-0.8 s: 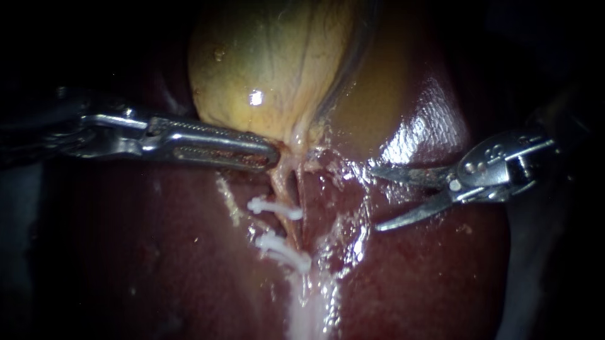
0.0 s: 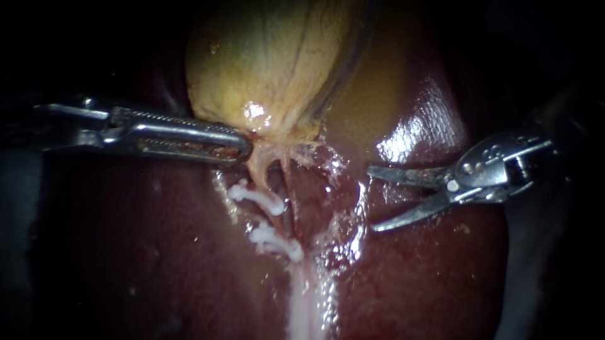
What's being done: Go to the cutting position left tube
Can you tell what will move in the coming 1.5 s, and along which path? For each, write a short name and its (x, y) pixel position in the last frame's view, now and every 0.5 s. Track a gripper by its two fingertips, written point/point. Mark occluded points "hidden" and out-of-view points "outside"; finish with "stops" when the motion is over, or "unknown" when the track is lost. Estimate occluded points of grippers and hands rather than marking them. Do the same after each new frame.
right gripper: (367, 170)/(372, 228) (321, 192)/(317, 251) (282, 197)/(279, 254) (266, 195)/(259, 251)

